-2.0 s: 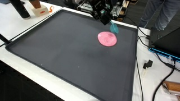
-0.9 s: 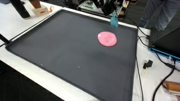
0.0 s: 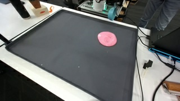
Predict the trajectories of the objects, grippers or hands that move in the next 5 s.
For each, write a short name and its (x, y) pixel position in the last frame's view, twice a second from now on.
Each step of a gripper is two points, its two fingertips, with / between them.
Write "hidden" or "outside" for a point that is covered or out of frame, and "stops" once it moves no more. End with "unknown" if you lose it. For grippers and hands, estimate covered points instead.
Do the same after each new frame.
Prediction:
teal plastic scoop: (112, 13) (114, 10) (116, 9) (116, 9) (115, 10) (114, 12) (112, 13) (109, 18) (105, 25) (103, 29) (103, 32)
gripper: (109, 1)/(118, 1) outside outside outside (107, 1)/outside (104, 6)/(111, 1) (103, 9)/(110, 3) (101, 14)/(107, 9) (96, 22)/(101, 18) (96, 25)/(102, 21) (96, 28)/(101, 25)

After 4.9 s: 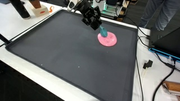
teal plastic scoop: (103, 31) (103, 33) (103, 33) (103, 34) (103, 34) (103, 34) (103, 33) (104, 29) (105, 24) (106, 20) (105, 18)
gripper: (96, 27)/(101, 24) (95, 29)/(100, 26) (94, 30)/(99, 27) (94, 30)/(99, 27) (94, 31)/(98, 28) (94, 31)/(98, 28) (95, 30)/(100, 28) (95, 26)/(101, 24) (98, 18)/(105, 15) (101, 10)/(110, 9) (103, 7)/(111, 8)

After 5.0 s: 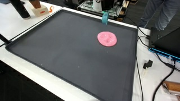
teal plastic scoop: (105, 18) (106, 17) (105, 17) (106, 16) (106, 18) (104, 18) (102, 21) (100, 22) (99, 24) (98, 25) (100, 26)
gripper: (103, 7)/(111, 8) (103, 6)/(112, 7) (103, 6)/(112, 7) (108, 4)/(116, 8) (111, 6)/(117, 12) (111, 9)/(115, 17) (109, 13)/(112, 21) (107, 16)/(110, 24) (106, 18)/(108, 26) (105, 20)/(108, 27) (105, 20)/(109, 27)

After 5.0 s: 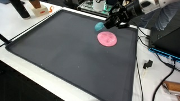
teal plastic scoop: (100, 26) (103, 26) (107, 27) (110, 27) (113, 25) (116, 26) (117, 29) stops
gripper: (105, 20)/(109, 27) (107, 18)/(113, 24) (109, 18)/(116, 23) (109, 18)/(118, 20) (111, 15)/(120, 16) (112, 18)/(121, 17) (111, 23)/(118, 20) (111, 24)/(118, 21) stops

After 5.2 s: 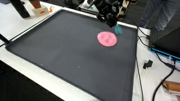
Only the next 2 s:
teal plastic scoop: (118, 29) (118, 27) (117, 24) (117, 20) (117, 14)
gripper: (111, 24)/(117, 21) (110, 22)/(117, 19) (111, 17)/(119, 14) (113, 11)/(121, 10) (114, 3)/(124, 3)

